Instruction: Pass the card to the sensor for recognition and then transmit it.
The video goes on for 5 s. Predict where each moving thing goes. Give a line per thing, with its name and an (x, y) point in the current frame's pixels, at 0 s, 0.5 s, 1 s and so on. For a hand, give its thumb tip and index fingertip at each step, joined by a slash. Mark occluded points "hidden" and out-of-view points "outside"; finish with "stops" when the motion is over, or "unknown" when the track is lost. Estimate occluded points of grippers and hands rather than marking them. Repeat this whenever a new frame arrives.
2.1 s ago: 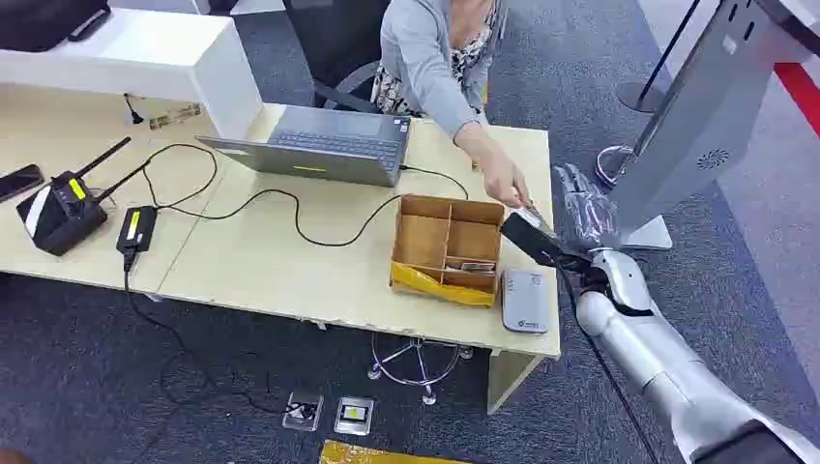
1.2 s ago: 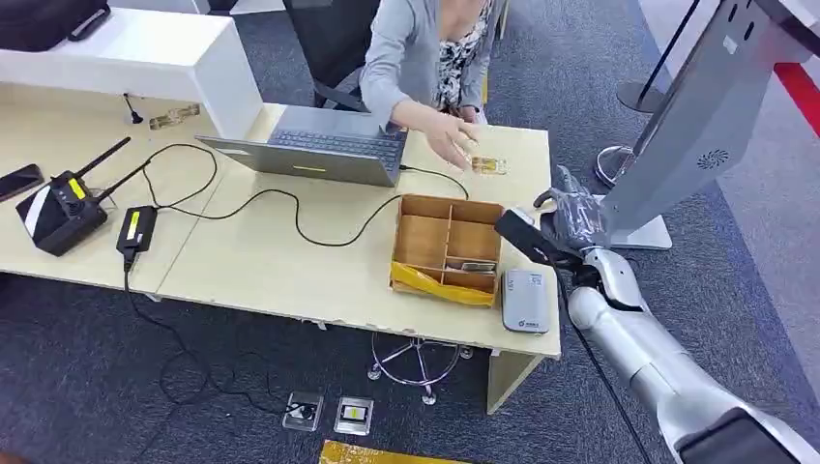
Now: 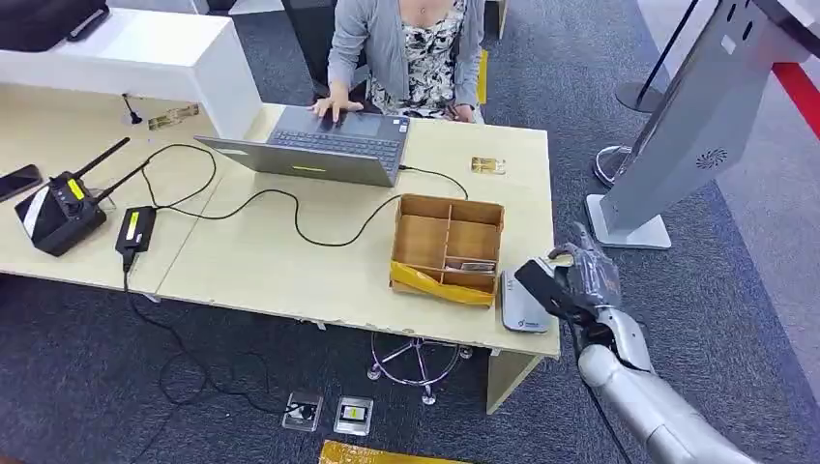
gold patterned card: (559, 261) (559, 281) (540, 296) (530, 302) (527, 303) (532, 299) (548, 286) (559, 272) (545, 214) (526, 185) (507, 167)
robot hand: (559, 268)/(550, 256) (558, 287)/(547, 276) (541, 303)/(528, 292) (531, 309)/(519, 298) (528, 309)/(516, 299) (532, 306)/(520, 295) (547, 293)/(535, 282) (559, 278)/(549, 269) (550, 220)/(541, 209) (529, 203)/(526, 178) (506, 198)/(512, 157)
human hand on the left: (360, 106)/(336, 121) (363, 110)/(347, 124) (366, 109)/(347, 124) (406, 109)/(393, 127) (464, 128)/(458, 147) (482, 147)/(477, 161) (469, 134)/(464, 144) (471, 134)/(466, 144) (476, 133)/(469, 145) (481, 136)/(476, 150) (487, 140)/(484, 156)

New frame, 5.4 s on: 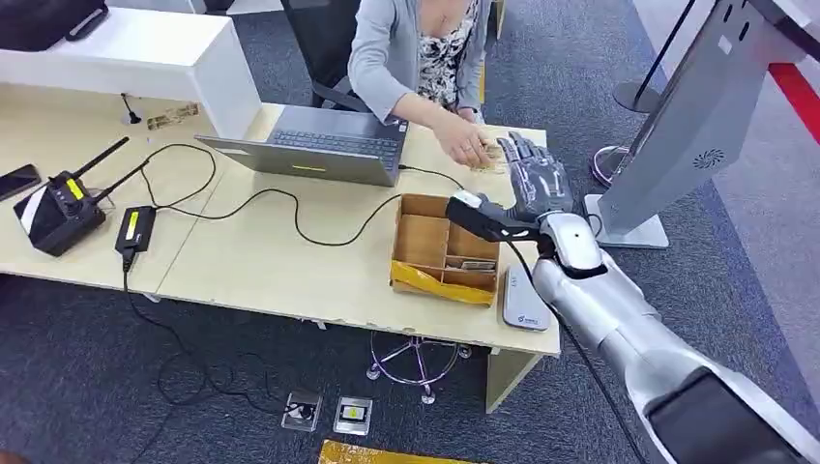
gold patterned card: (492, 153) (480, 153) stops
robot hand: (488, 195)/(500, 140) (490, 196)/(512, 148) (491, 220)/(521, 169) (489, 257)/(524, 196) (472, 280)/(502, 217) (456, 303)/(480, 237) (441, 300)/(461, 233) (432, 288)/(449, 224) (435, 281)/(452, 221) (447, 280)/(466, 223) (460, 274)/(484, 221)
human hand on the left: (492, 144)/(489, 162) (463, 44)/(460, 46) (422, 7)/(417, 0) (383, 20)/(374, 10) (381, 62)/(368, 62) (378, 103)/(362, 114) (378, 111)/(355, 124) (378, 111)/(350, 123) (378, 111)/(353, 124) stops

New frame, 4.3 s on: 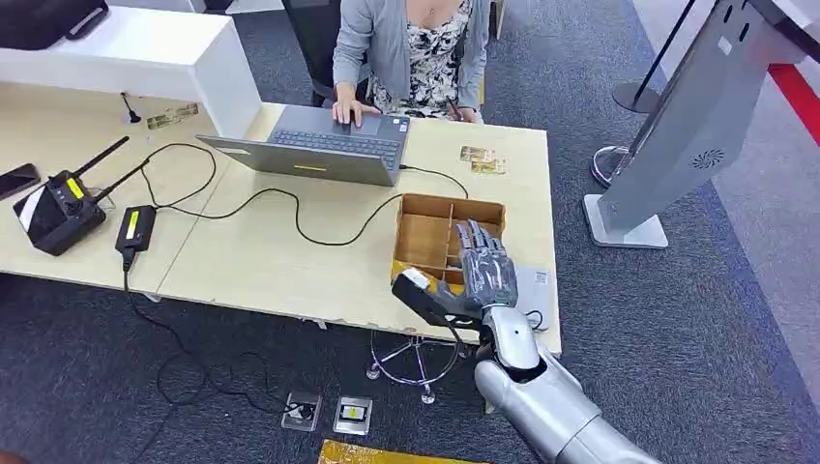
gold patterned card: hidden hidden (477, 267) (477, 267) (477, 267) hidden hidden hidden (466, 168) (462, 159) (458, 153)
robot hand: (442, 282)/(459, 224) (455, 276)/(476, 222) (466, 272)/(491, 221) (468, 271)/(483, 241) (472, 272)/(478, 256) (474, 251)/(476, 236) (473, 214)/(470, 200) (471, 184)/(463, 171) (465, 179)/(460, 166) (449, 182)/(469, 144) (539, 181)/(563, 144)
human hand on the left: (378, 111)/(359, 126) (377, 111)/(359, 125) (377, 111)/(359, 124) (377, 111)/(360, 124) (377, 111)/(358, 124) (391, 107)/(371, 119) (414, 100)/(394, 113) (431, 126)/(434, 122) (440, 190)/(472, 156) (451, 153)/(457, 154) (397, 116)/(386, 133)

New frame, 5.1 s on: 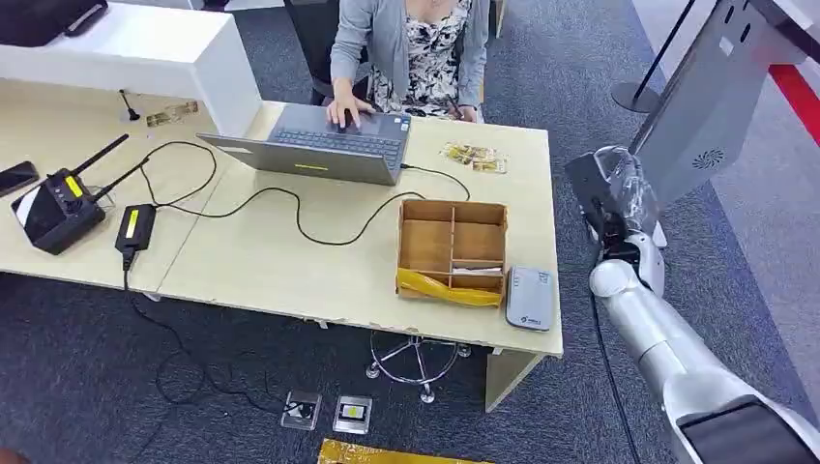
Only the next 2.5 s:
robot hand: (583, 179)/(602, 150) (703, 278)/(722, 268) (750, 408)/(771, 405) outside outside outside
human hand on the left: (373, 110)/(359, 126) (378, 108)/(360, 125) (365, 104)/(352, 119) (311, 91)/(304, 102) (279, 76)/(275, 86) (275, 67)/(272, 77)
human hand on the right: (457, 110)/(464, 121) (457, 110)/(464, 121) (452, 107)/(458, 119) (422, 97)/(426, 112) (406, 77)/(410, 95) (405, 62)/(413, 79)

